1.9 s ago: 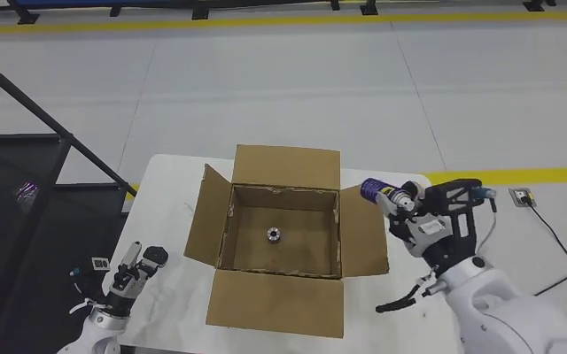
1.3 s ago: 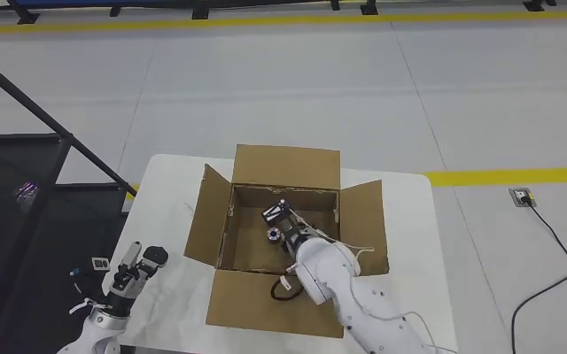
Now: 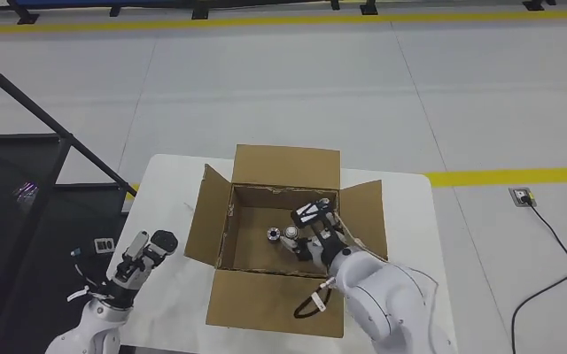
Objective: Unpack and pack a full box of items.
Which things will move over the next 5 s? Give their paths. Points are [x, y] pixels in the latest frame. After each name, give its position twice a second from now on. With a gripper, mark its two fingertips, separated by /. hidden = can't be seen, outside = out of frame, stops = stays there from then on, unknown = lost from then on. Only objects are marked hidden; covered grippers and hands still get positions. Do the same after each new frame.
robot's left gripper: [171, 234]/[141, 235] [206, 237]/[190, 238] [236, 242]/[231, 242] [242, 242]/[240, 240] [240, 240]/[239, 236] [221, 235]/[214, 234] [199, 281]/[181, 276] [223, 312]/[221, 309] [224, 303]/[194, 299] [227, 274]/[196, 270] [236, 261]/[221, 261]
robot's right gripper: [278, 242]/[325, 215] [285, 256]/[336, 217] [382, 209]/[413, 210] [366, 226]/[365, 218] [300, 239]/[313, 226] [280, 240]/[307, 230] [281, 239]/[307, 226] [309, 194]/[335, 200] [331, 152]/[353, 175] [329, 147]/[335, 171] [346, 143]/[340, 163]

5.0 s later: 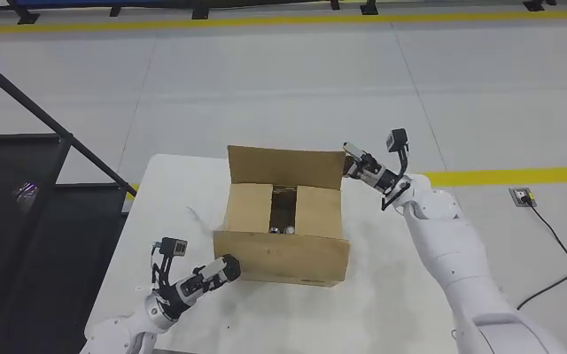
clear tape strip: [205, 227] [205, 227] [205, 227] [205, 227] [205, 227] [205, 227] [205, 227] [205, 227] [202, 227] [197, 230] [194, 233]
robot's left gripper: [236, 261]/[221, 261] [248, 251]/[238, 244] [259, 251]/[253, 242] [259, 248]/[256, 239] [203, 227]/[181, 220] [178, 228]/[151, 220] [202, 240]/[175, 219] [220, 247]/[200, 223] [210, 233]/[186, 213] [197, 239]/[174, 220] [209, 248]/[194, 227]
robot's right gripper: [346, 143]/[340, 163] [353, 160]/[342, 166] [331, 193]/[331, 200] [313, 209]/[321, 222] [312, 215]/[322, 227] stops

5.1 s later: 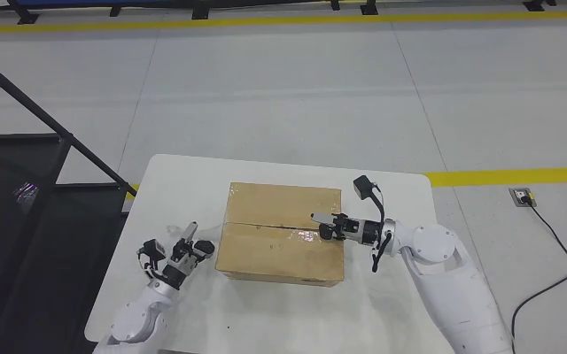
clear tape strip: [194, 233] [184, 232] [167, 223] [179, 213] [192, 203] [217, 206] [252, 218] [273, 225] [274, 225] [275, 227] [275, 231]
robot's left gripper: [209, 244]/[192, 222] [198, 227]/[170, 213] [186, 216]/[149, 211] [190, 207]/[153, 204] [214, 207]/[182, 203] [231, 208]/[204, 202] [244, 208]/[221, 200] [238, 208]/[209, 202] [256, 219]/[247, 209] [254, 214]/[250, 203] [262, 225]/[262, 218]
robot's right gripper: [312, 215]/[322, 227] [312, 215]/[322, 227] [312, 215]/[322, 227] [312, 215]/[322, 227] [313, 215]/[322, 226] [308, 233]/[321, 238] [303, 248]/[316, 246] [291, 242]/[308, 243] [297, 248]/[312, 246] [298, 245]/[314, 245] [299, 241]/[316, 243]

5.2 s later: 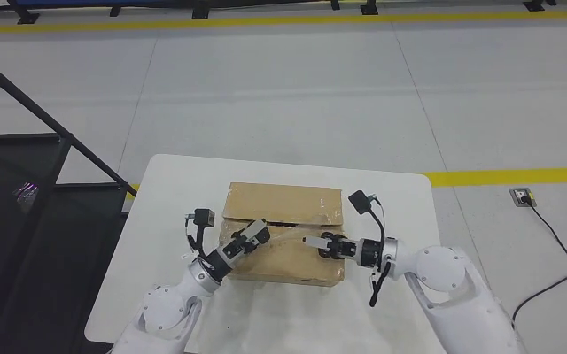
robot's left gripper: [263, 227]/[262, 221] [257, 219]/[253, 211] [270, 219]/[278, 210] [279, 225]/[288, 220] [283, 230]/[292, 229] [283, 232]/[291, 231] [274, 221]/[285, 217] [275, 219]/[286, 217] [277, 222]/[289, 220] [283, 235]/[295, 239] [281, 233]/[291, 237]
robot's right gripper: [304, 240]/[320, 243] [301, 228]/[315, 241] [302, 228]/[315, 244] [300, 219]/[311, 244] [305, 224]/[313, 250] [310, 227]/[318, 255] [309, 226]/[316, 254] [305, 225]/[314, 253] [305, 225]/[314, 253] [305, 227]/[315, 255] [310, 224]/[318, 252]

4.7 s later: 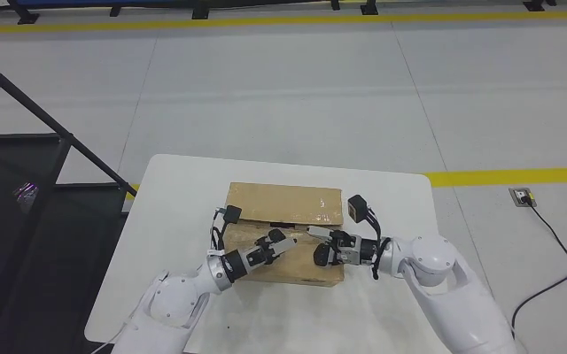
clear tape strip: [279, 235] [278, 233] [276, 232] [275, 231] [274, 229] [272, 226] [272, 227] [272, 227] [272, 227] [269, 225] [264, 220]
robot's left gripper: [282, 236]/[294, 241] [269, 226]/[272, 228] [253, 224]/[247, 226] [250, 223]/[242, 225] [245, 221]/[234, 222] [231, 217]/[218, 212] [238, 223]/[227, 216] [244, 225]/[235, 219] [241, 224]/[231, 218] [238, 223]/[226, 217] [235, 224]/[225, 215]
robot's right gripper: [308, 228]/[317, 256] [312, 218]/[322, 247] [305, 216]/[322, 243] [302, 219]/[316, 240] [299, 227]/[304, 233] [296, 224]/[296, 224] [294, 216]/[303, 222] [305, 206]/[317, 216] [300, 204]/[311, 219] [299, 207]/[299, 207] [290, 200]/[290, 200]

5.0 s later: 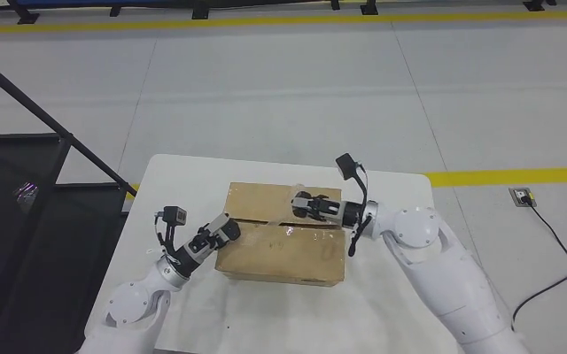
clear tape strip: [264, 220] [259, 219] [254, 217] [251, 216] [243, 217] [236, 216] [231, 218] [224, 217] [217, 212] [217, 207] [221, 206]
robot's left gripper: [235, 224]/[224, 215] [236, 225]/[226, 215] [236, 225]/[225, 211] [201, 218]/[176, 208] [213, 228]/[195, 214] [214, 226]/[188, 218] [225, 226]/[207, 214] [188, 227]/[152, 216] [218, 242]/[198, 230] [216, 247]/[183, 233] [216, 240]/[190, 228]
robot's right gripper: [291, 201]/[291, 201] [280, 199]/[280, 199] [268, 203]/[268, 203] [267, 201]/[267, 201] [253, 212]/[253, 212] [243, 210]/[243, 209] [237, 220]/[237, 219] [230, 211]/[230, 211] [224, 203]/[224, 203] [224, 202]/[224, 201] [229, 199]/[229, 199]

